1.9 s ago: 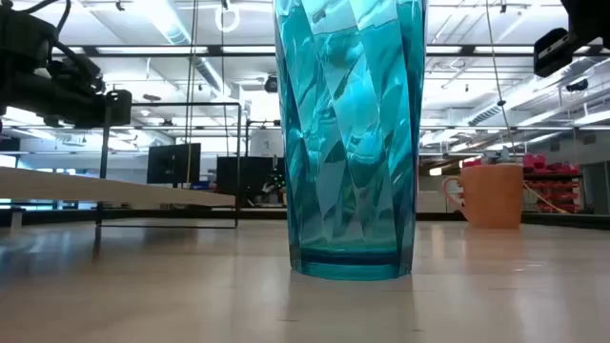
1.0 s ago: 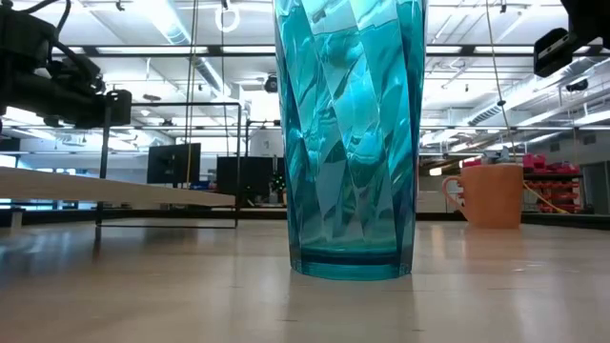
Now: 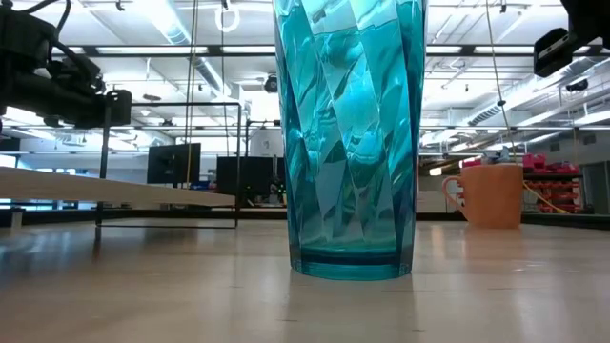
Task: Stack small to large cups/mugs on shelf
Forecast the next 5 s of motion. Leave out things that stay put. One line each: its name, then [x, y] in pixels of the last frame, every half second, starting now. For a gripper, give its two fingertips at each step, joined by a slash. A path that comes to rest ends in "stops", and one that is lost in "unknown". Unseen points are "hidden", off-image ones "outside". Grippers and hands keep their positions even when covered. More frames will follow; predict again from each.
robot's left gripper: [127, 124]/[129, 124] [127, 124]/[129, 124] [127, 124]/[129, 124] [127, 124]/[129, 124] [127, 124]/[129, 124] [127, 124]/[129, 124] [127, 123]/[129, 123] [127, 122]/[129, 122] [139, 115]/[140, 114] [156, 79]/[156, 78] [156, 72]/[156, 71]

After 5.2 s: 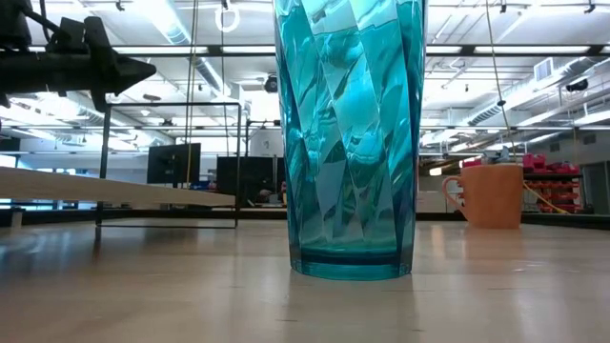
robot's right gripper: outside outside [370, 16]/[372, 23] [379, 66]/[383, 72] [381, 110]/[386, 113] [363, 135]/[367, 139] [356, 161]/[361, 163] [354, 171]/[359, 172] [354, 177]/[359, 178] stops

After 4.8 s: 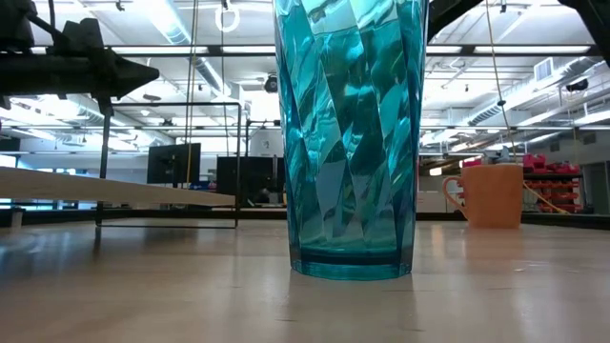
pink mug: hidden hidden hidden [266, 7] [244, 5] [225, 32] [205, 61] [199, 88] [214, 119] [250, 145] [272, 172]
robot's right gripper: [357, 179]/[358, 179] [346, 151]/[346, 151] [319, 61]/[319, 61] outside outside [239, 35]/[239, 35] [223, 51]/[223, 51] [203, 84]/[203, 84] [200, 90]/[201, 90] [264, 124]/[264, 124] [276, 153]/[276, 154]

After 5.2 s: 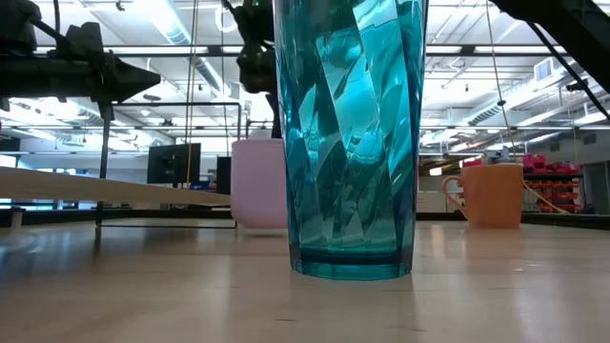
robot's left gripper: [161, 82]/[161, 80] [161, 83]/[161, 81] [161, 83]/[161, 81] [161, 82]/[161, 77] [153, 42]/[148, 33] outside outside outside outside [190, 52]/[189, 47] [223, 110]/[222, 103]
robot's right gripper: [275, 157]/[275, 157] [271, 164]/[271, 164] [269, 169]/[270, 170] [268, 165]/[270, 168] [278, 110]/[280, 115] [313, 36]/[314, 42] [331, 27]/[333, 32] [344, 31]/[345, 35] [385, 24]/[385, 27] [410, 16]/[411, 18] [410, 19]/[412, 21]

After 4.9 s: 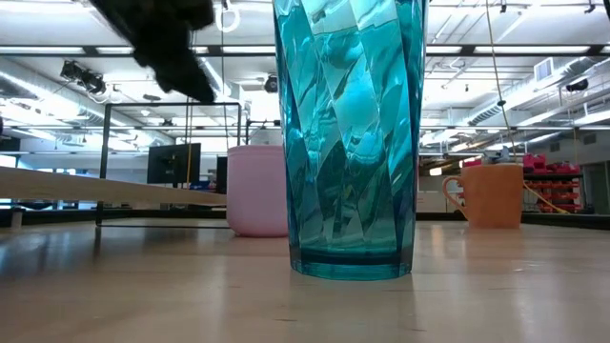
robot's left gripper: [213, 103]/[212, 97] [240, 117]/[240, 110] [250, 134]/[249, 128] [266, 142]/[267, 136] [261, 150]/[261, 145] [257, 152]/[257, 149] [261, 152]/[261, 150] [287, 132]/[288, 129] [292, 125]/[292, 122] [297, 152]/[295, 151] [272, 149]/[269, 148]
robot's right gripper: [411, 17]/[412, 19] [405, 38]/[408, 38] [447, 50]/[449, 52] [466, 93]/[467, 93] [461, 91]/[462, 92] [461, 91]/[462, 92] [461, 91]/[462, 92] [461, 91]/[462, 92] [461, 91]/[462, 92] [462, 92]/[463, 93] [468, 94]/[468, 95]

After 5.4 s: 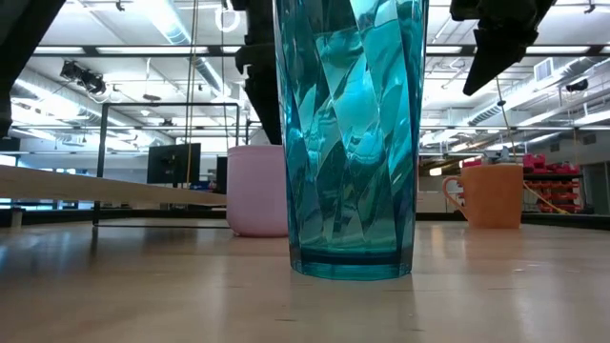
pink mug: [271, 191] [272, 191] [274, 191] [277, 191] [281, 167] [279, 105] [253, 79] [202, 77] [145, 95] [126, 126] [114, 144]
robot's left gripper: [278, 150]/[275, 146] [277, 167]/[274, 163] [277, 173]/[274, 170] [277, 171]/[277, 171] [275, 155]/[275, 155] [285, 94]/[285, 94] [261, 68]/[261, 68] [211, 60]/[211, 59] [157, 89]/[156, 89] [140, 123]/[139, 123] [142, 130]/[141, 130]
robot's right gripper: [467, 94]/[467, 95] [467, 94]/[467, 94] [465, 93]/[466, 94] [465, 93]/[466, 94] [466, 93]/[466, 94] [467, 94]/[467, 94] [470, 95]/[470, 96] [470, 95]/[470, 96] [461, 91]/[461, 92] [452, 86]/[453, 87] [451, 85]/[452, 86]

